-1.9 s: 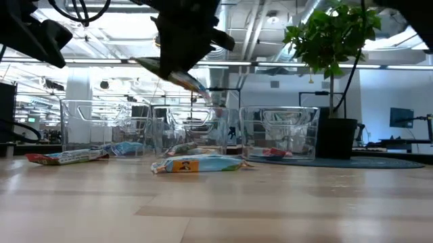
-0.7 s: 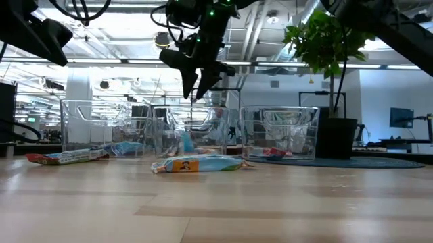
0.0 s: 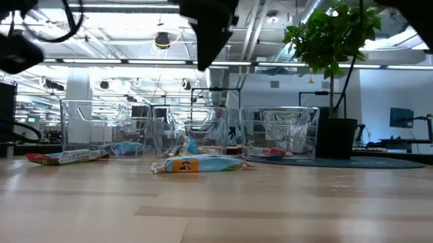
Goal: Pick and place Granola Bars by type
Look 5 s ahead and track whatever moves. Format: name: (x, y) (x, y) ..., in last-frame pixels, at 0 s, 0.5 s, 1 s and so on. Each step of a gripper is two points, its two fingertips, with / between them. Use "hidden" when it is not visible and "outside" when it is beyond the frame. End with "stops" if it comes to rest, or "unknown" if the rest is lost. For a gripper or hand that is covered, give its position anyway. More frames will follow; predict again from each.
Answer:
red and green granola bar: hidden hidden hidden hidden (97, 169) (97, 169) (104, 170) (108, 170) (152, 123) (206, 64) (238, 61)
robot's left gripper: outside outside outside (29, 139)/outside outside outside outside outside outside outside outside
robot's right gripper: (202, 74)/(206, 71) (199, 18)/(204, 17) outside outside (83, 66)/(103, 74) (89, 124)/(118, 125) (107, 183)/(133, 169) (122, 180)/(131, 175) (106, 116)/(114, 117) (218, 41)/(223, 42) (227, 77)/(231, 76)

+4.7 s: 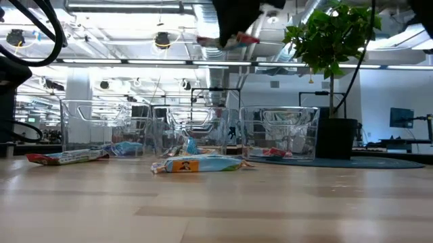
red and green granola bar: (228, 41) (245, 74) (262, 106) (262, 127) (262, 148) stops
light blue and orange granola bar: (201, 164) (201, 164) (201, 164) (201, 164) (201, 164) (201, 164) (201, 164) (201, 164) (204, 161) (205, 146) (206, 131)
robot's left gripper: outside outside outside (1, 126)/outside (68, 95)/(38, 93) (151, 87)/(139, 82) (179, 106)/(164, 101) (199, 142)/(193, 147) (195, 174)/(188, 182) (190, 177)/(185, 182) (195, 135)/(192, 137)
robot's right gripper: (224, 47)/(228, 47) (239, 91)/(243, 90) (260, 111)/(263, 109) (256, 113)/(265, 108) (234, 85)/(244, 76) (234, 6)/outside outside outside outside outside outside

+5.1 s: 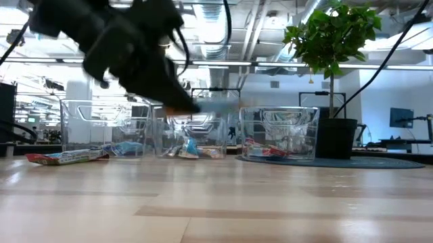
light blue granola bar: (190, 146) (190, 146) (190, 148) (189, 151) (189, 152) (189, 152) (189, 152) (199, 152) stops
light blue and orange granola bar: (206, 107) (200, 95) (198, 123) (198, 141) (198, 142) (198, 142) (198, 142) (207, 142) stops
red and green granola bar: (68, 157) (68, 157) (68, 157) (68, 157) (68, 157) (68, 157) (68, 157) (88, 160) (92, 161) stops
clear plastic bin: (107, 129) (107, 129) (107, 129) (107, 129) (107, 129) (107, 129) (111, 129) (112, 130) (102, 127) (92, 128) (90, 128)
clear plastic bin: (191, 132) (191, 132) (191, 132) (191, 132) (191, 132) (191, 132) (191, 132) (201, 132) stops
robot's left gripper: (198, 111)/(197, 112) (184, 68)/(187, 69) (189, 108)/(192, 109) (182, 102)/(187, 103) (111, 86)/(99, 84) (80, 116)/(58, 120) (70, 150)/(54, 158) (77, 156)/(56, 161) (76, 149)/(54, 154) (48, 149)/(26, 154) (8, 129)/outside

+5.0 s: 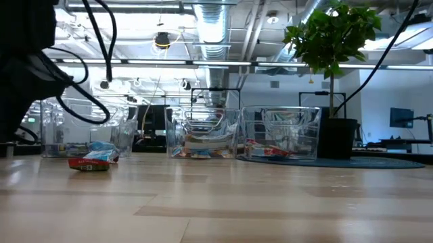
clear plastic bin: (89, 128) (99, 128) (103, 128) (103, 128) (103, 128) (103, 128) (105, 128) (101, 127) stops
robot's left gripper: (8, 131)/outside (55, 107)/(44, 116) (39, 93)/(29, 101) (90, 53)/(88, 59) (116, 81)/(115, 85) (127, 97)/(126, 99) (133, 114)/(131, 116) (109, 124)/(102, 124) (115, 114)/(111, 116) (112, 80)/(107, 75) (104, 98)/(98, 93)

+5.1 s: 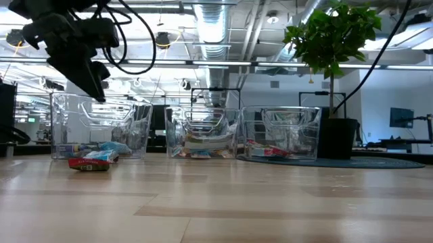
clear plastic bin: (101, 127) (103, 127) (112, 129) (116, 130) (120, 130) stops
robot's left gripper: (103, 101)/(97, 96) (95, 125)/(91, 124) (96, 128)/(96, 128) (108, 125)/(107, 126) (109, 126)/(108, 126) (111, 126)/(111, 126) (111, 126)/(111, 127) (113, 123)/(110, 125) (113, 116)/(107, 118) (107, 92)/(101, 93) (98, 68)/(81, 66)

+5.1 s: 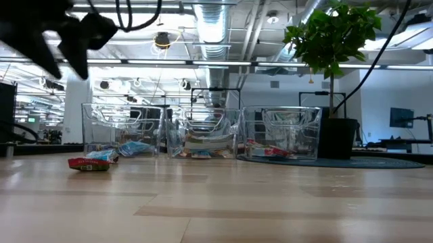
red and green granola bar: (93, 161) (94, 161) (96, 161) (150, 167) (181, 170) (184, 169) (193, 164) (196, 159) (185, 133) (196, 72) (222, 40)
robot's left gripper: (87, 77)/(65, 77) (77, 135)/(56, 144) (80, 161)/(65, 170) (156, 136)/(144, 139) (85, 157)/(63, 158) (27, 145)/outside (17, 94)/outside (16, 93)/outside (16, 93)/outside (15, 92)/outside (3, 88)/outside
robot's right gripper: outside outside (156, 61)/(175, 58) (165, 62)/(182, 59) (185, 65)/(196, 60) (167, 153)/(173, 143) (194, 185)/(194, 176) (199, 183)/(200, 180) (170, 149)/(174, 148) (194, 81)/(197, 81) (219, 50)/(221, 50)

